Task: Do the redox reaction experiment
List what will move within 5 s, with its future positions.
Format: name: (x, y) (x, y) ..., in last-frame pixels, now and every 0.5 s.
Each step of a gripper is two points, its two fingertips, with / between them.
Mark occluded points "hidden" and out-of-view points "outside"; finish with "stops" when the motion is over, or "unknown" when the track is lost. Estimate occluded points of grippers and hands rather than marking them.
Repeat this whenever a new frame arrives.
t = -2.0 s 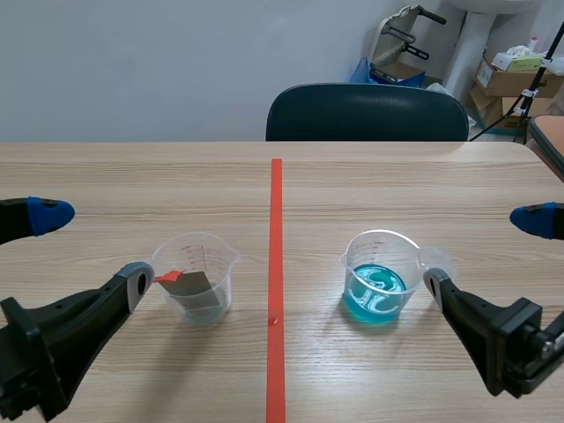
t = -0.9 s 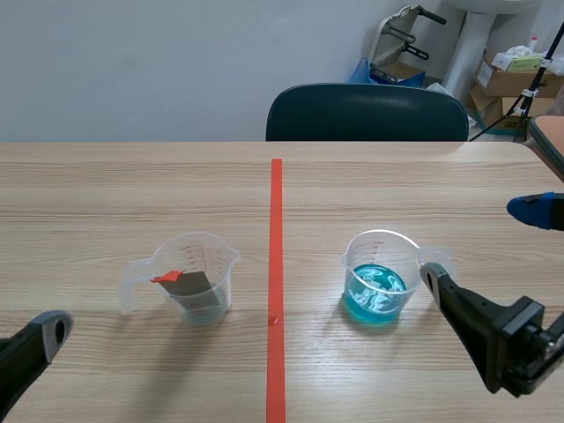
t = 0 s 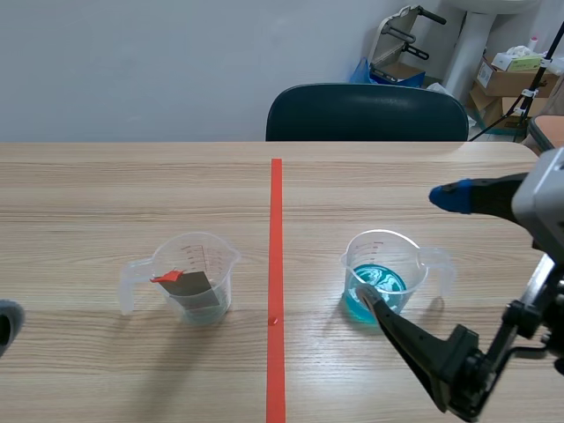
metal strip with red tab: (191, 293) (191, 293) (190, 289) (189, 284) (187, 269) (182, 243) (172, 198) (160, 154) (160, 133) stops
robot's left gripper: outside outside/(2, 313) stops
robot's right gripper: (367, 282)/(434, 197) (258, 295)/(301, 180) (189, 309)/(218, 204) (174, 277)/(194, 211) (171, 232)/(172, 230) (173, 191)/(173, 189) (154, 115)/(155, 113) (129, 25)/(130, 24) (129, 16)/(130, 15) stops

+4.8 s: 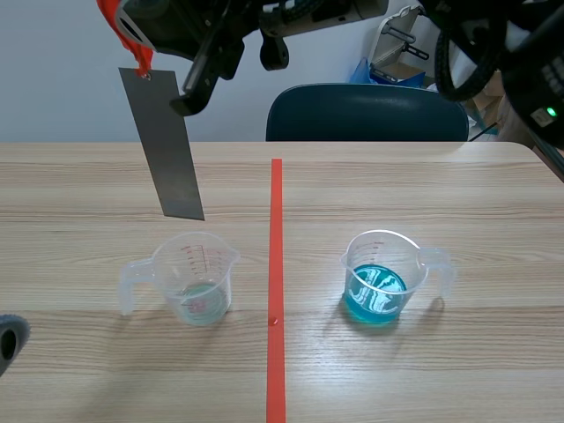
metal strip with red tab: (159, 134) (159, 134) (159, 134) (159, 134) (157, 131) (157, 131) (157, 131) (159, 136) (291, 116) (371, 155) (400, 162)
robot's right gripper: (129, 16)/(130, 14) (129, 16)/(130, 14) (129, 16)/(130, 14) (129, 16)/(130, 14) (126, 13)/(127, 11) (126, 13)/(127, 11) (126, 13)/(127, 11) (137, 20)/(138, 18) (302, 6)/(303, 4) (383, 66)/(384, 64) (425, 70)/(426, 68)

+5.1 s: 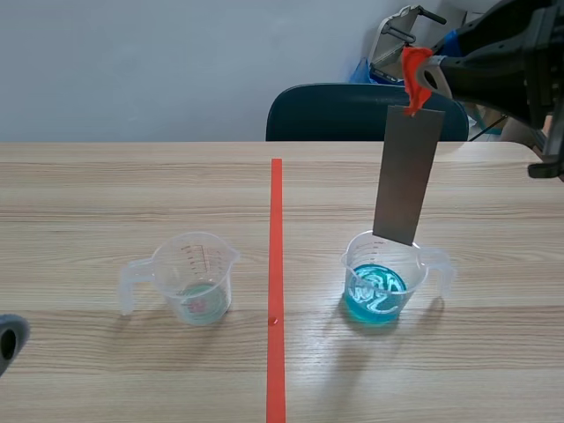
robot's left gripper: outside/(3, 316) outside/(3, 316) outside/(3, 316) outside/(3, 316) outside/(3, 316) outside/(3, 316) outside/(3, 316) outside/(3, 316) outside/(5, 312) (120, 247)/(120, 247) (245, 229)/(245, 229)

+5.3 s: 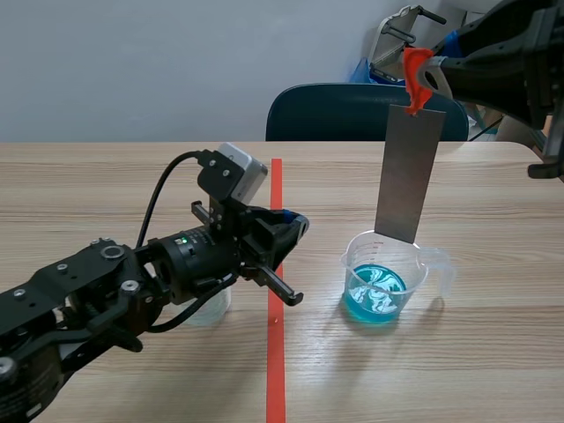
robot's left gripper: (301, 223)/(301, 223) (352, 238)/(352, 238) (357, 236)/(357, 236) (310, 238)/(310, 238) (273, 313)/(273, 313) (245, 273)/(308, 337) stops

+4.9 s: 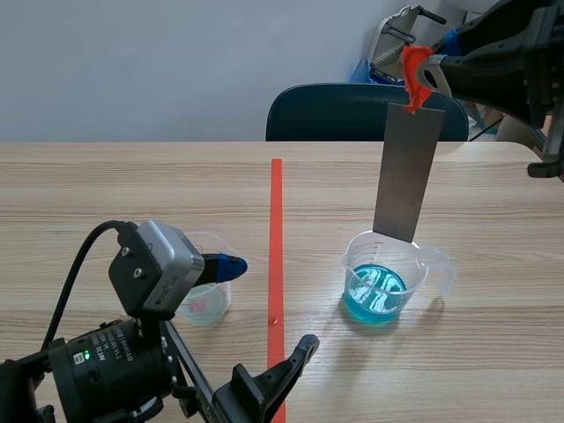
metal strip with red tab: (406, 161) (406, 161) (405, 160) (404, 157) (406, 155) (404, 178) (399, 209) (395, 240) (394, 247) stops
robot's right gripper: (427, 66)/(428, 65) (427, 66)/(428, 64) (426, 65)/(427, 63) (425, 60)/(426, 58) (431, 60)/(432, 58) (429, 102)/(430, 100) (422, 136)/(422, 134) (411, 182)/(412, 180) (408, 190)/(409, 189) stops

